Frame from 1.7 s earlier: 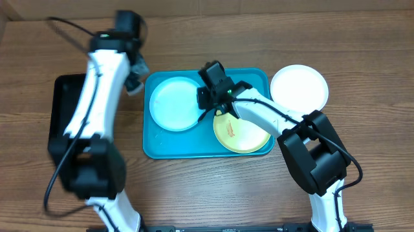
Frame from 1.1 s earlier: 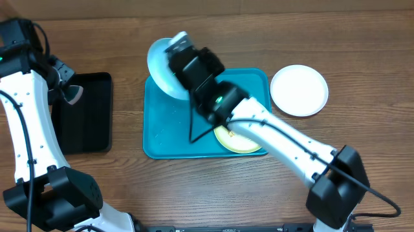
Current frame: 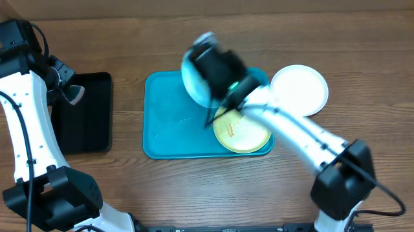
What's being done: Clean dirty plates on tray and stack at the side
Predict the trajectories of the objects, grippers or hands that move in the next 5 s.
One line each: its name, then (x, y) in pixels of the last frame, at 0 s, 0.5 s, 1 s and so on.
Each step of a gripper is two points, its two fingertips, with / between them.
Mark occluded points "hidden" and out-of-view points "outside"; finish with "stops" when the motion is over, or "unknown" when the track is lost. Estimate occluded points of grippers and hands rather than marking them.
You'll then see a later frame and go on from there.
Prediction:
light blue plate: (206, 77) (275, 81) (301, 85) (299, 90) stops
yellow plate: (243, 125) (243, 125) (243, 125) (243, 125) (243, 125) (242, 125) (237, 126) (233, 125) (219, 119) (200, 111) (199, 111)
green sponge: (74, 94) (74, 94) (74, 94) (74, 94) (74, 94) (74, 94) (76, 93) (87, 86) (116, 79) (158, 78) (176, 87)
robot's left gripper: (63, 87)/(63, 87) (63, 87)/(63, 87) (63, 87)/(63, 86) (63, 86)/(63, 86) (63, 86)/(63, 85) (63, 86)/(63, 85) (63, 86)/(63, 85) (75, 76)/(76, 76) (109, 68)/(109, 68) (154, 67)/(154, 67) (156, 74)/(156, 74)
robot's right gripper: (233, 61)/(233, 61) (325, 78)/(325, 78) (329, 91)/(333, 93) (280, 95)/(290, 97) (256, 107)/(268, 104) (258, 119)/(269, 115) (259, 126)/(267, 125) (259, 128)/(264, 128) (245, 117)/(245, 117) (228, 108)/(231, 108) (228, 105)/(231, 104)

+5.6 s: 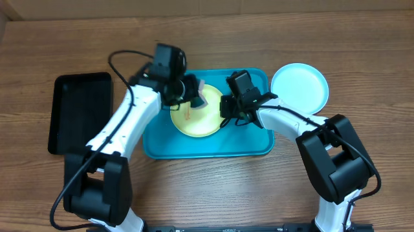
yellow plate: (198, 110) (196, 111) (195, 112) (193, 113) (194, 111) (196, 110) (202, 105) (212, 98) (221, 91) (240, 88) (265, 89)
green sponge: (198, 97) (196, 97) (194, 98) (192, 98) (161, 94) (129, 89) (107, 90) (92, 94) (77, 98) (71, 98) (71, 97)
robot's left gripper: (195, 91)/(195, 91) (196, 102)/(196, 102) (172, 110)/(172, 110) (192, 94)/(192, 94) (186, 108)/(186, 108) (132, 92)/(133, 92) (65, 89)/(65, 89) (58, 93)/(58, 93) stops
robot's right gripper: (226, 107)/(226, 107) (223, 109)/(224, 109) (223, 110)/(223, 110) (222, 110)/(222, 110) (222, 111)/(222, 111) (222, 111)/(222, 111) (210, 76)/(210, 75) (183, 63)/(183, 63) (208, 71)/(208, 71) (286, 60)/(286, 60) (337, 84)/(337, 84)

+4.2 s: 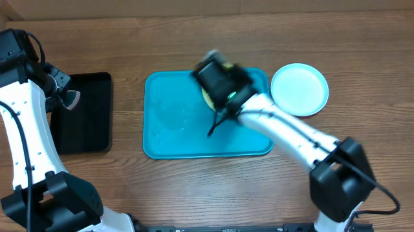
yellow plate: (225, 88) (250, 88) (275, 89) (300, 90) stops
green sponge: (71, 99) (71, 98) (71, 96) (71, 95) (87, 109) stops
robot's left gripper: (59, 93)/(59, 93) (60, 93)/(60, 93) (60, 93)/(60, 92) (61, 89)/(61, 89) (79, 100)/(79, 100) (76, 116)/(92, 99) (54, 106)/(77, 79) (57, 104)/(79, 77) stops
robot's right gripper: (243, 73)/(243, 73) (325, 74)/(325, 74) (332, 88)/(335, 90) (290, 82)/(308, 91) (236, 89)/(257, 90) (233, 90)/(255, 92) (262, 92)/(294, 93) (288, 113)/(328, 113) (282, 111)/(321, 110) (290, 104)/(329, 106) (302, 117)/(333, 118)

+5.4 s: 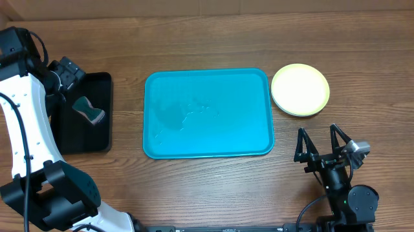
robot's left gripper: (58, 104)/(80, 77) (58, 104)/(80, 77) (58, 104)/(80, 77) (58, 104)/(80, 77) (64, 115)/(87, 89) (104, 118)/(133, 107) (116, 132)/(147, 130) (115, 137)/(147, 135) (111, 138)/(145, 136) (112, 137)/(146, 135) (115, 136)/(149, 136)

